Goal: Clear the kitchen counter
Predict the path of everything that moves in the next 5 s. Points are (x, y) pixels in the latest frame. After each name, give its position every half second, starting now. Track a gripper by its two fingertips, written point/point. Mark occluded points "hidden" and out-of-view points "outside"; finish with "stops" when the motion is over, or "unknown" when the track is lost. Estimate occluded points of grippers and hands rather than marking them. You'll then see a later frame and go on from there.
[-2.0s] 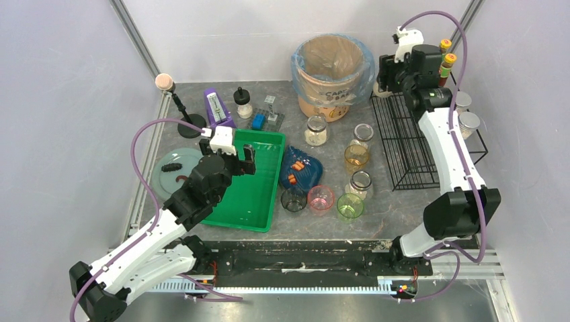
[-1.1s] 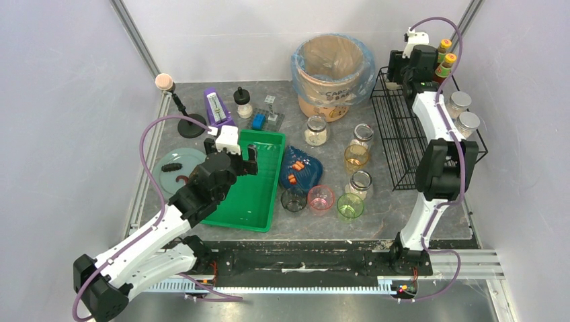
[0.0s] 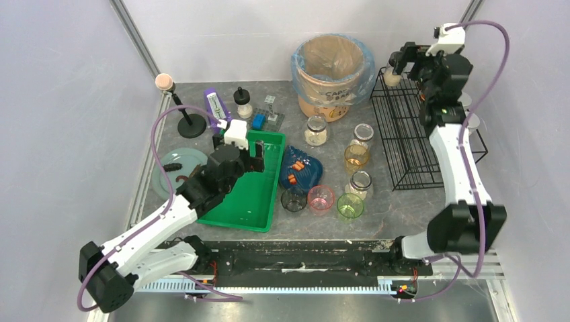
black-capped glass dispenser: (243, 103) hidden hidden hidden hidden hidden (252, 79) (263, 106) (277, 139) (283, 152) (287, 162)
robot's left gripper: (236, 146)/(262, 150) (239, 128)/(265, 127) (238, 104)/(261, 100) (236, 103)/(257, 97) (233, 99)/(252, 92) (238, 98)/(252, 93) (241, 79)/(257, 77) (252, 87)/(267, 94) (277, 125)/(285, 142) (291, 153)/(290, 174) (296, 161)/(293, 182)
robot's right gripper: (399, 53)/(431, 53) (388, 99)/(418, 98) (359, 114)/(387, 107) (359, 122)/(388, 113) (360, 122)/(388, 113) (359, 123)/(388, 114) (357, 128)/(385, 118) (348, 138)/(373, 123) (328, 157)/(345, 135) (310, 180)/(318, 151) (293, 194)/(295, 164)

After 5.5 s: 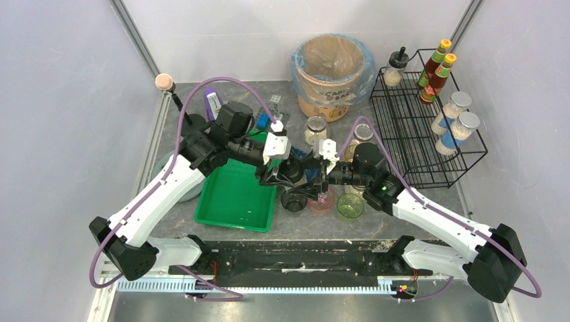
black-capped glass dispenser: (291, 172) (304, 160) (320, 146) (340, 129) (387, 93) (401, 78) stops
robot's left gripper: (298, 163)/(294, 185) (295, 161)/(292, 183) (277, 139)/(283, 170) (243, 137)/(266, 156) (223, 144)/(249, 155) stops
robot's right gripper: (288, 188)/(290, 168) (289, 187)/(292, 165) (298, 180)/(304, 162) (334, 136)/(350, 125) (384, 98)/(405, 98) (394, 77)/(414, 78) (393, 86)/(412, 88) (392, 88)/(410, 89) (391, 84)/(409, 86) (390, 86)/(409, 89) (392, 91)/(413, 94)

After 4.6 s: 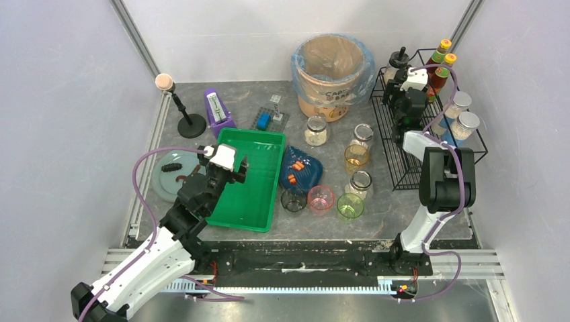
silver-lidded glass jar: (362, 138) (362, 138) (362, 138) (362, 138) (362, 138) (362, 138) (361, 138) (358, 138) (355, 138) (353, 130) (369, 96)
robot's left gripper: (219, 144)/(245, 154) (219, 144)/(245, 154) (219, 144)/(245, 154) (219, 144)/(245, 154) (225, 148)/(250, 154) (229, 157)/(253, 164) stops
robot's right gripper: (389, 89)/(410, 91) (393, 91)/(411, 93) (392, 87)/(410, 89) (394, 88)/(422, 92) (362, 113)/(389, 107) (354, 139)/(373, 122) (354, 140)/(369, 124) (357, 142)/(370, 127) (352, 137)/(365, 128) (346, 131)/(363, 126) (369, 80)/(391, 77)

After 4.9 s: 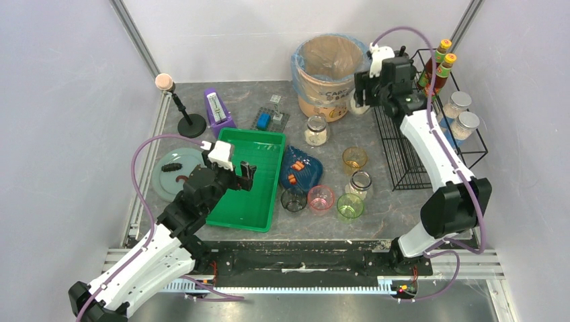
silver-lidded glass jar: (360, 99) (404, 88) (410, 102) stops
robot's right gripper: (358, 95)/(378, 91) (404, 79)/(428, 79) (403, 94)/(425, 95) (402, 91)/(423, 92) (402, 90)/(423, 92) (401, 77)/(431, 80) (346, 115)/(373, 117) (313, 129)/(339, 130) (305, 118)/(331, 121) (304, 119)/(327, 123) (309, 122)/(326, 125)

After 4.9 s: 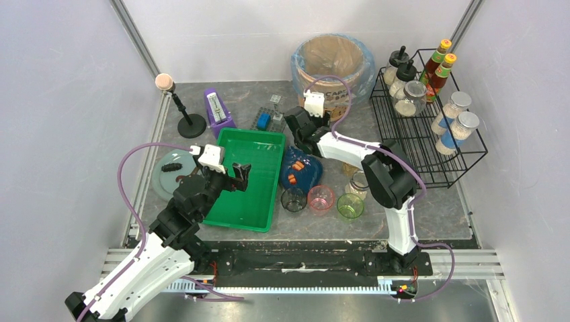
silver-lidded glass jar: hidden hidden (365, 117) (404, 121) (417, 122) stops
robot's right gripper: (309, 122)/(326, 124) (316, 125)/(334, 124) (361, 107)/(382, 105) (405, 110)/(428, 110) (412, 113)/(434, 114) (412, 108)/(433, 110) (412, 107)/(433, 109) (407, 106)/(437, 109) (391, 124)/(421, 125) (359, 169)/(386, 169) (348, 181)/(374, 181)

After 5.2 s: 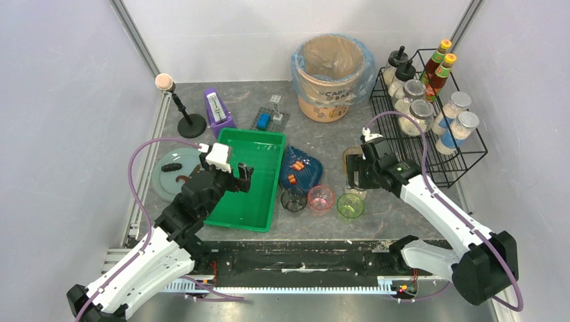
silver-lidded glass jar: (359, 185) (359, 185) (373, 167) (394, 141) (404, 141) (414, 140) (422, 140) stops
robot's left gripper: (228, 160)/(252, 167) (228, 160)/(252, 167) (228, 160)/(251, 167) (227, 160)/(251, 166) (227, 160)/(250, 166) (226, 160)/(250, 166) (226, 160)/(250, 166) (226, 160)/(250, 166) (227, 160)/(251, 166) (235, 163)/(258, 168) (245, 173)/(267, 176)
robot's right gripper: (348, 183)/(373, 182) (352, 184)/(371, 182) (354, 158)/(375, 158) (387, 131)/(409, 140) (418, 130)/(435, 146) (421, 131)/(433, 149) (411, 118)/(426, 144) (413, 124)/(428, 150) (410, 136)/(439, 151) (380, 140)/(409, 140) (344, 157)/(365, 150)

